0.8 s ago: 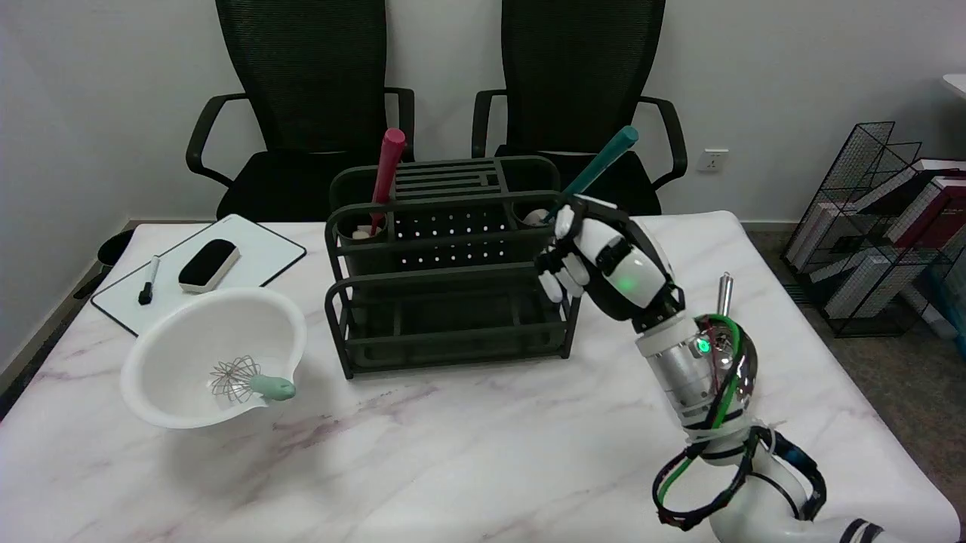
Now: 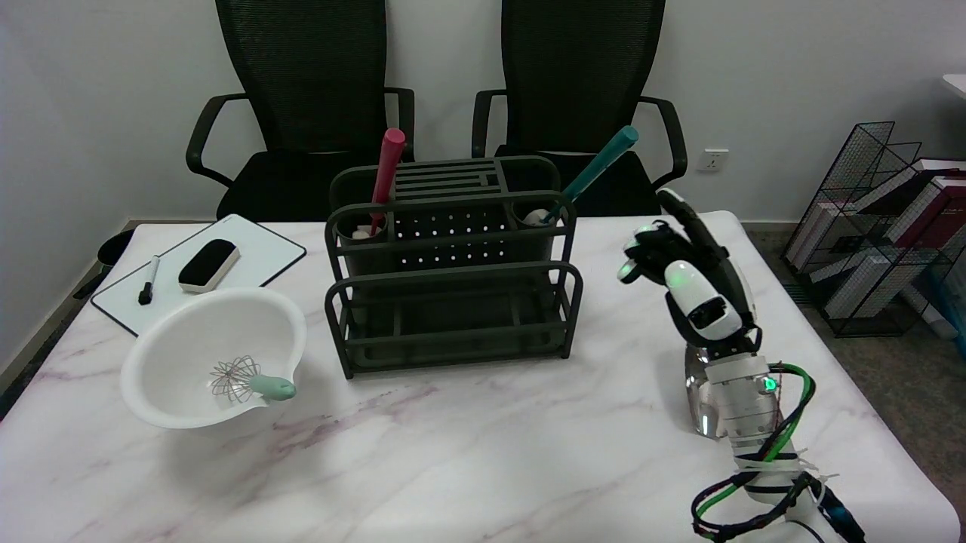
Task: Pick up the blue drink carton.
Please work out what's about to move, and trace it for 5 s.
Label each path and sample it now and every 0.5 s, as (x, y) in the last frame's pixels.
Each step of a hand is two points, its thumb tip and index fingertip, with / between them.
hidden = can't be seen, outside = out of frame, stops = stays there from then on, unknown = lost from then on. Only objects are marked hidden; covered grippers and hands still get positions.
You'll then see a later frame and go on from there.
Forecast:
five-fingered robot hand: (623, 276)/(660, 193) (654, 201)/(693, 166) (657, 183)/(691, 153) (650, 168)/(675, 133) (630, 158)/(645, 111) (615, 153)/(623, 98) (603, 148)/(611, 92) (584, 142)/(601, 95) (577, 133)/(579, 104) (573, 127)/(562, 128) (572, 125)/(561, 152)

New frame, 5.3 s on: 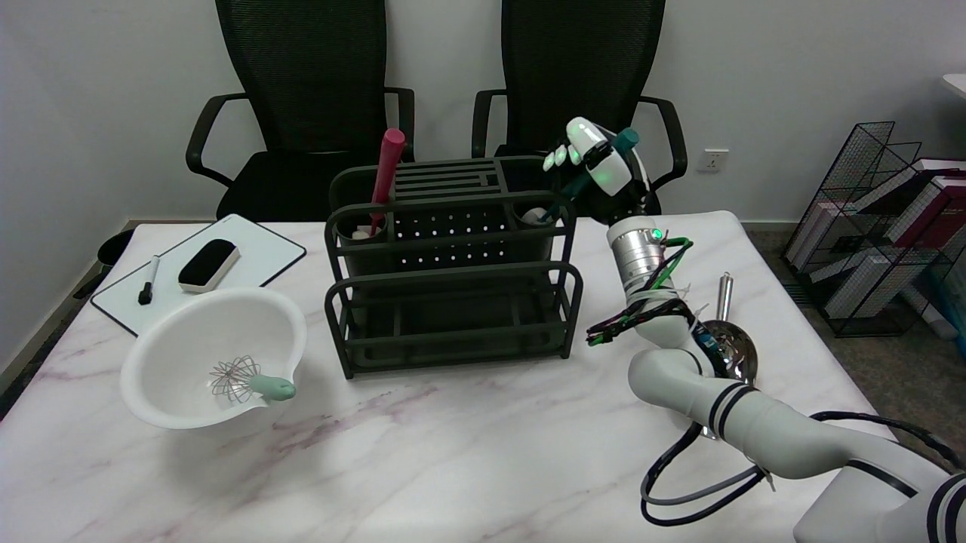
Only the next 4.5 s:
teal-handled sponge brush: (575, 187) (578, 187) (563, 182) (548, 178) (540, 170) (544, 154) (555, 128) (587, 126) (636, 173) (685, 221)
dark green utensil rack: (451, 267) (451, 267) (441, 269) (430, 270) stops
pink-handled brush: (382, 189) (382, 189) (369, 190) (356, 192) (349, 193) stops
five-fingered robot hand: (574, 124)/(574, 160) (574, 122)/(577, 163) (554, 116)/(563, 161) (534, 109)/(549, 158) (520, 101)/(542, 153) (518, 84)/(546, 138) (530, 48)/(560, 109) (566, 41)/(593, 109) (616, 95)/(639, 163) (665, 149)/(685, 217)

